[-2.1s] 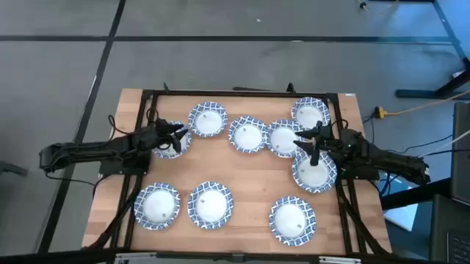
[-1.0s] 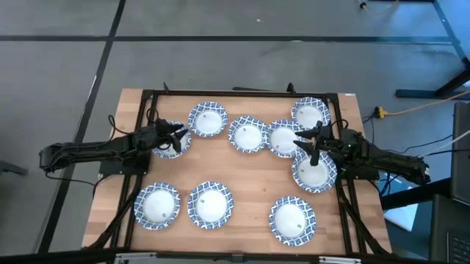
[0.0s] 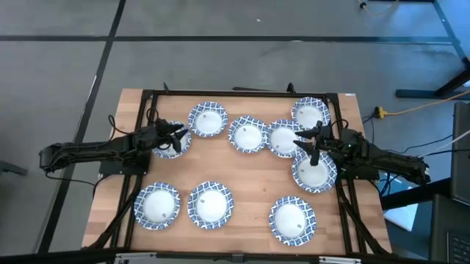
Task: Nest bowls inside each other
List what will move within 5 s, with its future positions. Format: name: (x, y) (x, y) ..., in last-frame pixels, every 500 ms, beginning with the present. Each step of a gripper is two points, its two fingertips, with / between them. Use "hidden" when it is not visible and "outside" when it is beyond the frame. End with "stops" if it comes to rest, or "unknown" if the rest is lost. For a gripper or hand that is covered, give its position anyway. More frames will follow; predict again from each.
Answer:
robot's right gripper: (294, 142)/(295, 134) (294, 141)/(295, 134) (298, 133)/(300, 125) (307, 120)/(312, 114) (305, 128)/(312, 122) (312, 129)/(319, 124) (315, 137)/(323, 133) (312, 148)/(318, 144) (314, 154)/(319, 149) (312, 159)/(317, 152) (313, 158)/(313, 158)

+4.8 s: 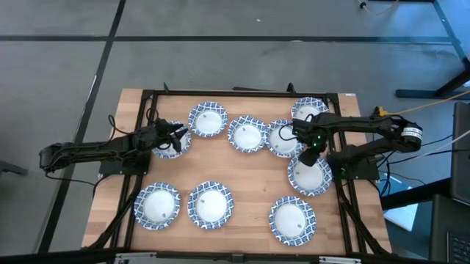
blue patterned paper bowl: (310, 174) (303, 176) (279, 167) (250, 184) (230, 195) (222, 198) (215, 200) stops
robot's right gripper: (313, 159)/(315, 156) (308, 160)/(308, 160) (286, 151)/(286, 151) (251, 165)/(251, 165) (221, 180)/(221, 180) (216, 182)/(216, 182) (217, 181)/(217, 179) (215, 179)/(214, 172) (233, 166)/(229, 158) (235, 160)/(233, 152) (244, 139)/(243, 130)

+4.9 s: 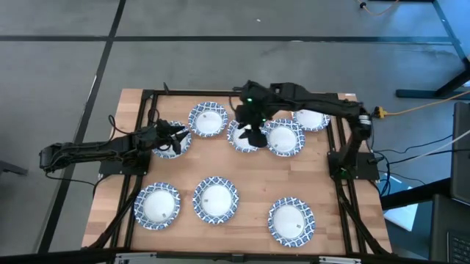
blue patterned paper bowl: (291, 221) (291, 221) (291, 221) (291, 221) (291, 221) (291, 221) (287, 219) (266, 207) (241, 196) (221, 192) (218, 195)
robot's right gripper: (240, 139)/(239, 130) (273, 155)/(273, 147) (278, 184)/(276, 179) (280, 189)/(278, 182) (294, 200)/(292, 191) (294, 204)/(293, 196) (295, 204)/(295, 202) (282, 199)/(282, 199) (253, 173)/(253, 173) (228, 178)/(228, 178) (226, 178)/(226, 178)

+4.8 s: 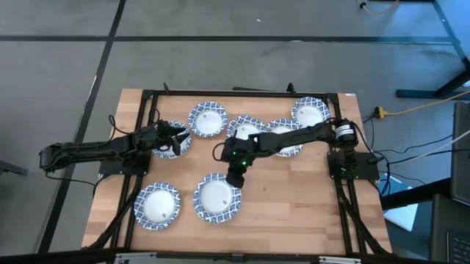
robot's right gripper: (226, 180)/(226, 180) (225, 179)/(226, 177) (223, 178)/(225, 173) (221, 176)/(222, 171) (245, 160)/(247, 155) (266, 156)/(269, 151) (281, 157)/(283, 152) stops

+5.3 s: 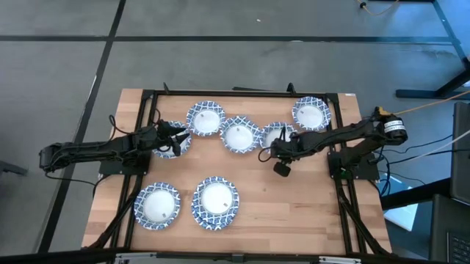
blue patterned paper bowl: (214, 205) (214, 205) (214, 205) (214, 205) (217, 201) (218, 197) (217, 194) stops
blue patterned paper bowl: (214, 207) (214, 207) (214, 207) (214, 207) (217, 202) (218, 198) (217, 194) stops
blue patterned paper bowl: (279, 139) (267, 142) (248, 169) (227, 193) (214, 196) (213, 191) (217, 191) stops
robot's right gripper: (281, 157)/(282, 157) (269, 159)/(269, 159) (261, 182)/(261, 182) (246, 210)/(246, 210) (228, 204)/(228, 204) (224, 209)/(224, 207) (226, 210)/(226, 205) (234, 200)/(235, 188) (255, 173)/(258, 163) (287, 148)/(293, 141) (297, 133)/(305, 130)

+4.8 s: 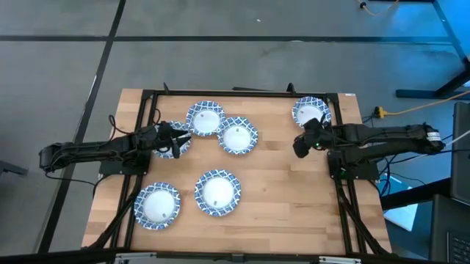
blue patterned paper bowl: (311, 114) (311, 113) (311, 112) (312, 112) (312, 112) (313, 113) (307, 113) (286, 110) (258, 123) (232, 154) (222, 183)
robot's right gripper: (296, 139)/(303, 134) (298, 127)/(306, 126) (294, 128)/(302, 126) (294, 125)/(301, 122) (298, 125)/(305, 121) (300, 131)/(306, 126) (300, 130)/(300, 129) (284, 121)/(284, 121) (258, 142)/(258, 142) (236, 178)/(236, 177) (231, 199)/(231, 199)

